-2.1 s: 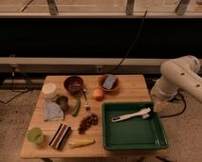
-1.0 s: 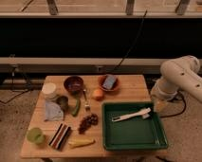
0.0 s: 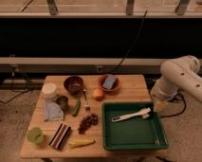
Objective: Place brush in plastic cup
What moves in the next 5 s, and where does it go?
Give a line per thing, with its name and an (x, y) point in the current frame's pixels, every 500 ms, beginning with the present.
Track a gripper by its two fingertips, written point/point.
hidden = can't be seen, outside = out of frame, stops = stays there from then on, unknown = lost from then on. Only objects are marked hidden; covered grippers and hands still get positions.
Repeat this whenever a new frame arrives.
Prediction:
white dish brush: (133, 115) (133, 115) (133, 115) (133, 115) (133, 115) (133, 115) (133, 114) (134, 116) (131, 114) (126, 110) (119, 107)
robot's right gripper: (155, 114)/(150, 96) (146, 115)/(141, 97) (133, 115)/(128, 99) (131, 121)/(125, 105) (128, 125)/(122, 109) (128, 124)/(123, 109) (130, 125)/(125, 111) (128, 121)/(126, 117) (129, 117)/(128, 116) (129, 111)/(128, 109) (114, 107)/(113, 106)

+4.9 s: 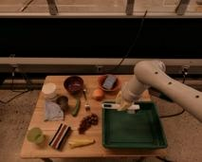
white dish brush: (122, 107) (106, 105) (103, 105) (96, 108) (80, 112) (59, 116) (44, 120) (36, 120) (32, 119) (30, 124) (28, 128)
robot's right gripper: (117, 108)/(117, 107) (103, 105)/(102, 104) (101, 106)/(100, 105) (100, 106)/(99, 105) (78, 112)/(77, 111) (59, 115)/(58, 114) (43, 120)/(42, 119) (34, 121)/(32, 120) (31, 119)/(30, 118) (28, 125)/(27, 124) (26, 128)/(25, 127)

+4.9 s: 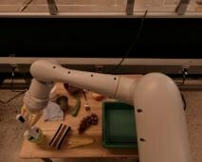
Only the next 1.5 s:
white dish brush: (28, 128) (29, 129) (30, 130) (34, 131)
robot's right gripper: (26, 127)/(25, 126) (29, 131)/(22, 125) (36, 134)/(20, 122) (37, 134)/(22, 122)

